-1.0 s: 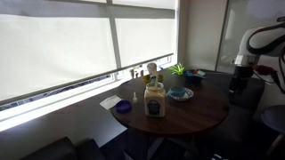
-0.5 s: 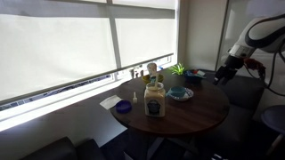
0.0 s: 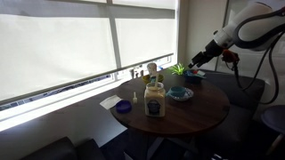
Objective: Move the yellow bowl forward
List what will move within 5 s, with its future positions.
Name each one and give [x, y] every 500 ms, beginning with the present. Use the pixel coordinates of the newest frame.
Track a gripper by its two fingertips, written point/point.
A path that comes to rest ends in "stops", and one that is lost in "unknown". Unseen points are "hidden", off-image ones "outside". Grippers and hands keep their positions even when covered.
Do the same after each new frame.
gripper: [197, 67]/[190, 67] [196, 67]/[189, 67] [197, 67]/[189, 67] [191, 66]/[182, 66] [187, 65]/[178, 65] [193, 72]/[182, 71] [187, 72]/[175, 71] [187, 72]/[175, 71] [192, 73]/[180, 73] [181, 76]/[170, 74] [173, 78]/[163, 74]

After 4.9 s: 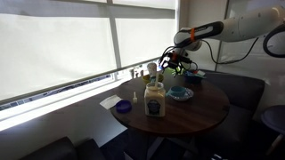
yellow bowl: [153, 80] [153, 80] [153, 80] [155, 80] [158, 78] [163, 79] [172, 81] [177, 79] [180, 81] [182, 83] [188, 85]
patterned paper cup: [152, 71] [153, 71] [153, 71] [155, 71] [156, 69] [155, 72] [161, 73] [167, 71] [170, 72] [173, 74] [180, 74]
teal measuring scoop: [153, 80] [153, 80] [154, 80] [155, 79] [158, 78] [163, 78] [173, 79] [178, 78] [180, 81] [181, 83] [186, 85]
gripper: [174, 78]/[164, 74] [171, 79]/[161, 76] [171, 82]/[163, 80] [167, 80]/[165, 79] [169, 76]/[168, 76] [174, 76]/[174, 76] [183, 76]/[183, 76] [190, 77]/[190, 77] [194, 81]/[193, 81] [194, 85]/[194, 84] [200, 87]/[199, 86]

